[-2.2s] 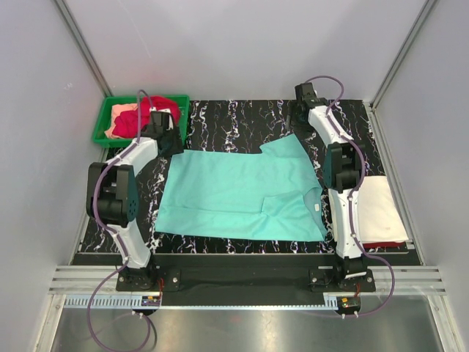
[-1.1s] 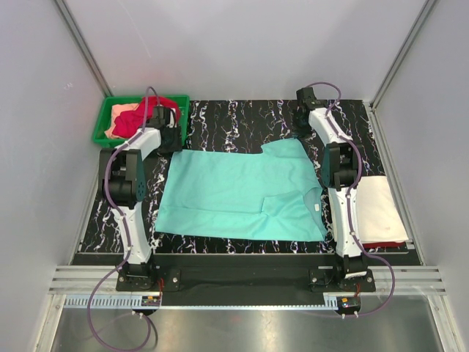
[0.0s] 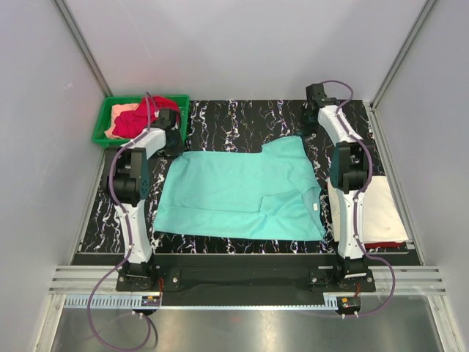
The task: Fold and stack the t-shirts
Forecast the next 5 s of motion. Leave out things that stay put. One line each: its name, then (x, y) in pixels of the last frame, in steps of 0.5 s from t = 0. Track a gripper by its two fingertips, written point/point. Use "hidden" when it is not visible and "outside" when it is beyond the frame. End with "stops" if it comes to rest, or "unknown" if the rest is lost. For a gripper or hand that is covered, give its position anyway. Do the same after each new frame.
turquoise t-shirt: (241, 194) (241, 195) (240, 201) (240, 206) stops
robot's left gripper: (180, 154)/(180, 154) (178, 162)/(178, 162) (173, 168)/(173, 168) (170, 178)/(170, 178) (169, 180)/(169, 180) (169, 182)/(169, 182) (156, 191)/(173, 183) (168, 189)/(184, 180) (160, 193)/(176, 180) (163, 198)/(171, 191) (165, 191)/(165, 191)
robot's right gripper: (299, 136)/(299, 136) (301, 143)/(301, 143) (303, 162)/(303, 162) (305, 179)/(305, 179) (306, 193)/(306, 193) (306, 204)/(306, 204) (305, 211)/(305, 211) (305, 212)/(305, 212) stops

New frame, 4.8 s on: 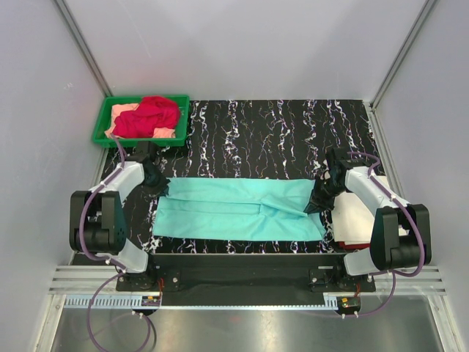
turquoise t-shirt: (239, 209) (239, 210) (239, 210) (239, 209) (241, 202) (242, 196) stops
robot's left gripper: (166, 194)/(166, 194) (163, 194)/(163, 194) (163, 197)/(163, 197) (164, 196)/(164, 196) (167, 167)/(167, 167) (170, 161)/(170, 161) (154, 167)/(167, 159) (159, 204)/(170, 198) (159, 211)/(167, 207) (160, 211)/(165, 208) (160, 210)/(160, 210)
robot's right gripper: (305, 213)/(305, 213) (307, 215)/(307, 215) (307, 217)/(307, 217) (307, 202)/(307, 202) (309, 156)/(309, 156) (307, 137)/(307, 137) (303, 152)/(314, 157) (294, 191)/(305, 196) (294, 194)/(305, 198) (294, 197)/(303, 200) (297, 199)/(299, 199)

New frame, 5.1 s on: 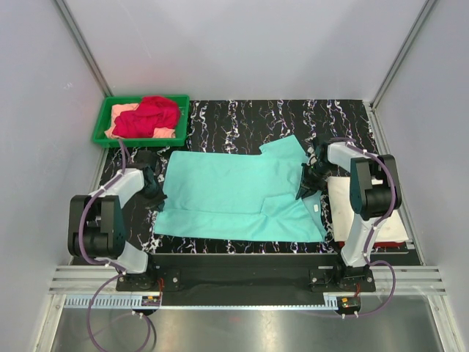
turquoise t-shirt: (241, 194) (242, 191) (242, 191) (242, 191) (242, 189) (242, 188) stops
robot's left gripper: (160, 210)/(160, 210) (159, 205)/(159, 205) (159, 205)/(159, 205) (160, 204)/(160, 204) (161, 197)/(161, 197) (163, 200)/(163, 200) (163, 198)/(163, 198) (163, 193)/(163, 193) (163, 190)/(163, 190) (165, 190)/(165, 190) (148, 190)/(167, 181)
robot's right gripper: (298, 199)/(298, 199) (301, 192)/(301, 192) (297, 193)/(302, 195) (301, 192)/(301, 192) (302, 187)/(302, 187) (302, 188)/(302, 188) (304, 185)/(304, 185) (303, 190)/(303, 190) (304, 190)/(304, 190) (304, 191)/(304, 191) (305, 187)/(312, 189)

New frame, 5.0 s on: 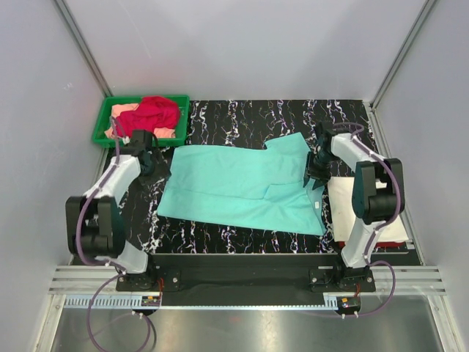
robot's left gripper: (147, 188)/(166, 179) (172, 203)/(173, 202) (174, 207)/(174, 207) (174, 218)/(174, 218) (161, 209)/(171, 200) (165, 157)/(172, 155) (163, 155)/(172, 153) (166, 156)/(173, 153) (172, 156)/(174, 155) stops
robot's right gripper: (304, 186)/(313, 188) (268, 199)/(269, 199) (245, 211)/(246, 211) (253, 225)/(253, 225) (270, 170)/(281, 174) (292, 131)/(303, 135) (291, 138)/(301, 141) (296, 140)/(304, 142) (302, 143)/(312, 146) (296, 142)/(306, 146) (297, 145)/(299, 146)

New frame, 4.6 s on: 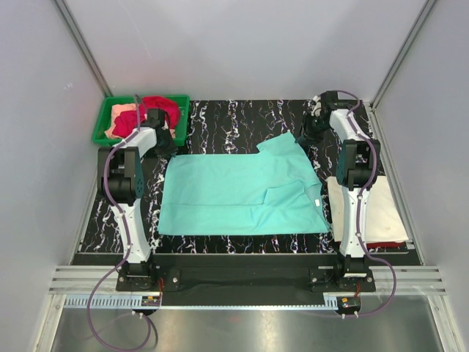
turquoise t-shirt: (244, 191) (244, 191) (244, 190) (244, 192) (244, 200) (243, 205) stops
robot's left gripper: (172, 156)/(174, 156) (173, 156)/(174, 156) (173, 158)/(173, 158) (169, 155)/(169, 155) (163, 171)/(163, 171) (161, 187)/(161, 187) (162, 192)/(162, 192) (162, 196)/(162, 196) (147, 192)/(158, 185) (189, 193)/(190, 192) (188, 200)/(188, 200)
robot's right gripper: (296, 142)/(303, 145) (297, 146)/(298, 147) (297, 144)/(297, 144) (301, 141)/(301, 141) (305, 161)/(305, 161) (307, 177)/(307, 177) (307, 183)/(307, 183) (309, 188)/(309, 188) (310, 185)/(315, 187) (255, 175)/(263, 178) (246, 183)/(248, 184)

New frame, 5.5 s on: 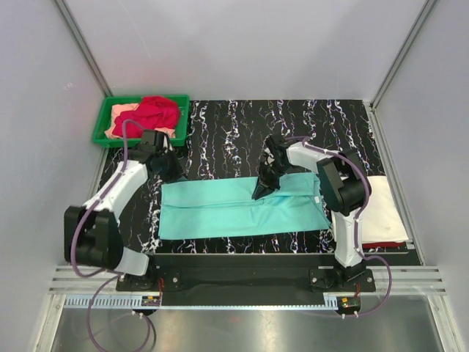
robot's left gripper: (187, 179)/(187, 179) (176, 201)/(176, 201) (171, 205)/(171, 205) (170, 210)/(170, 210) (175, 203)/(178, 202) (242, 186)/(249, 184) (257, 192)/(264, 191) (260, 192)/(267, 191) (264, 193)/(269, 192) (267, 191)/(268, 191) (269, 201)/(271, 201)
robot's right gripper: (254, 198)/(255, 198) (256, 203)/(258, 204) (250, 187)/(251, 188) (263, 203)/(265, 204) (267, 176)/(280, 178) (297, 178)/(309, 181) (296, 177)/(303, 179) (295, 178)/(303, 180) (297, 179)/(305, 181) (299, 182)/(299, 182) (304, 196)/(304, 196)

